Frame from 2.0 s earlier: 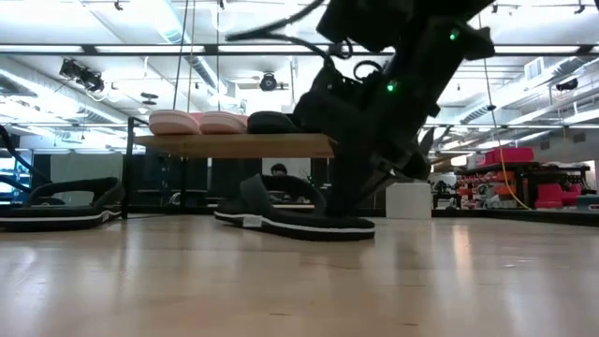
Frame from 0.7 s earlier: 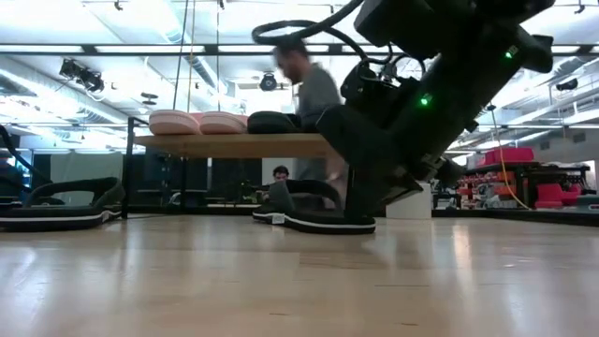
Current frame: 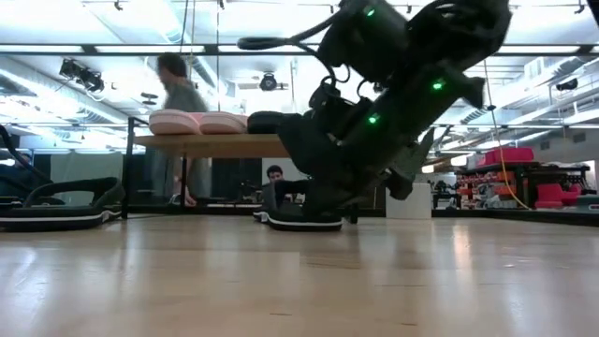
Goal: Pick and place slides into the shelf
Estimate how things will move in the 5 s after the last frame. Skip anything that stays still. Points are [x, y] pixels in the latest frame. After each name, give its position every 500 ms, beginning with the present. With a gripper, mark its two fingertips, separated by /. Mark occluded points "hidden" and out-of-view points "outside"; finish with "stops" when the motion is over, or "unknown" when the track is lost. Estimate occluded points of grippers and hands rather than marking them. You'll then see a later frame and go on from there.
black flip-flop with white stripe: [60, 208] [60, 208] [60, 208] [60, 208] [60, 208] [60, 208] [60, 208] [60, 208] [60, 208] [96, 187] [149, 165]
robot's left gripper: outside outside outside outside outside [51, 111]/[51, 111] [83, 142]/[88, 144] [109, 193]/[128, 197] [119, 195]/[123, 196] [176, 170]/[177, 170] [217, 142]/[217, 142]
robot's right gripper: [308, 216]/[308, 216] [300, 201]/[300, 201] [292, 206]/[292, 206] [285, 195]/[286, 195] [296, 28]/[297, 28] outside [380, 8]/[380, 8] [378, 13]/[378, 13] [390, 30]/[390, 31] [404, 59]/[404, 59] [404, 59]/[404, 60]

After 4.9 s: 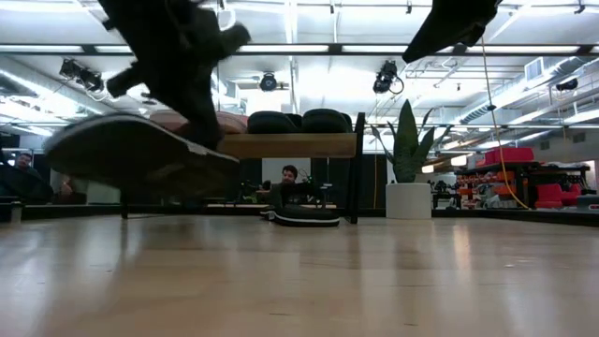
black flip-flop with white stripe: [141, 156] [180, 200] [221, 207] [221, 207] [199, 202] [229, 205] [232, 207] [235, 208] [237, 209] [237, 209] [242, 207]
robot's left gripper: [216, 128]/[216, 128] [230, 181]/[231, 181] [256, 189]/[267, 191] [245, 193]/[258, 197] [231, 197]/[232, 197] [262, 191]/[263, 191] [269, 203]/[274, 204] [265, 174]/[277, 176] [222, 185]/[222, 185] [231, 215]/[231, 215] [241, 214]/[242, 214]

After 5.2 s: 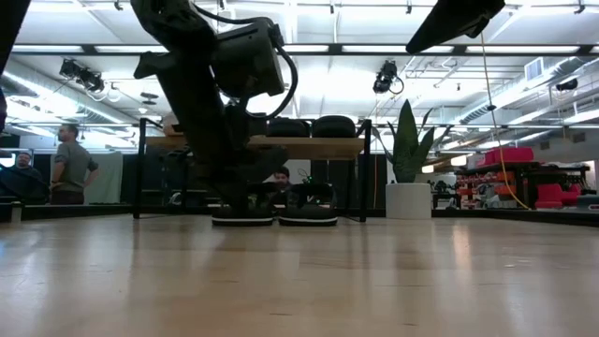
robot's left gripper: [240, 214]/[241, 214] [248, 176]/[250, 177] [217, 11]/[218, 10] outside [130, 11]/[130, 8] outside outside [143, 9]/[141, 6] [158, 24]/[157, 19] [160, 20]/[160, 18] [165, 29]/[163, 25]
robot's right gripper: [408, 51]/[408, 51] [408, 52]/[408, 52] [427, 63]/[427, 63] outside [525, 3]/[523, 5] outside outside [483, 32]/[482, 33] [469, 48]/[469, 49] [469, 64]/[468, 65] [468, 63]/[468, 64]

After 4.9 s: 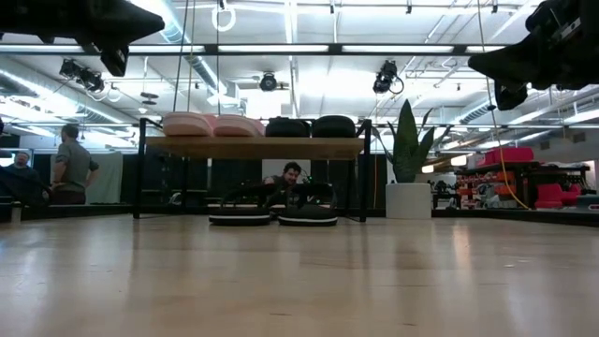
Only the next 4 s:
robot's left gripper: [163, 24]/[161, 20] [170, 29]/[169, 27] [168, 46]/[167, 43] [142, 28]/[140, 25] [113, 8]/[109, 5] [114, 49]/[108, 46] stops

